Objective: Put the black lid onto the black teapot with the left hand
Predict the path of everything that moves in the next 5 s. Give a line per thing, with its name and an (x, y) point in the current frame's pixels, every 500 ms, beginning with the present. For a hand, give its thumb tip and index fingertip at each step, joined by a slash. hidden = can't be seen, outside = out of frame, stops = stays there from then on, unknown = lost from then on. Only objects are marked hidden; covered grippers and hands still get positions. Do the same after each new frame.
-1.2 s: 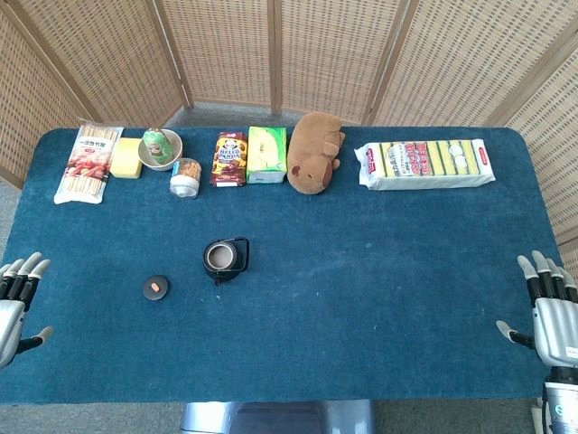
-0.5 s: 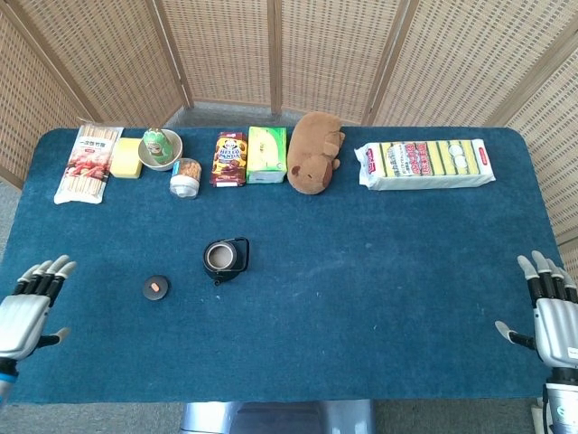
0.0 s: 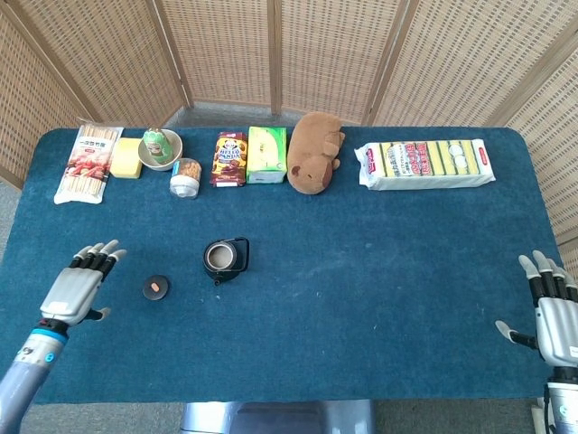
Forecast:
black round lid: (155, 288) (155, 288) (155, 288) (155, 288) (155, 288) (154, 286) (155, 280) (168, 265) (203, 258) (215, 255) (217, 254)
left robot hand: (109, 310)/(125, 251) (132, 307)/(151, 259) (142, 305)/(162, 267) (150, 301)/(169, 269) (150, 302)/(167, 274) (146, 301)/(164, 273) (149, 296)/(167, 268) (163, 280)/(181, 252) (197, 272)/(216, 243) (208, 270)/(227, 240) (210, 269)/(228, 239)

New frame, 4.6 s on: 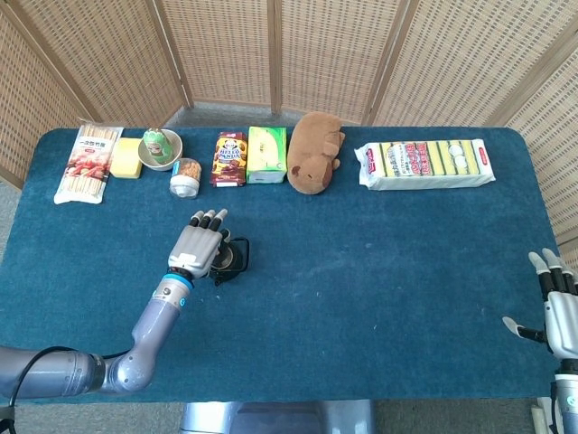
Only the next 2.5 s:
left robot hand: (209, 269)/(228, 240) (210, 269)/(228, 239) (212, 270)/(229, 241) (212, 272)/(230, 242) (208, 271)/(229, 226) (204, 270)/(228, 212)

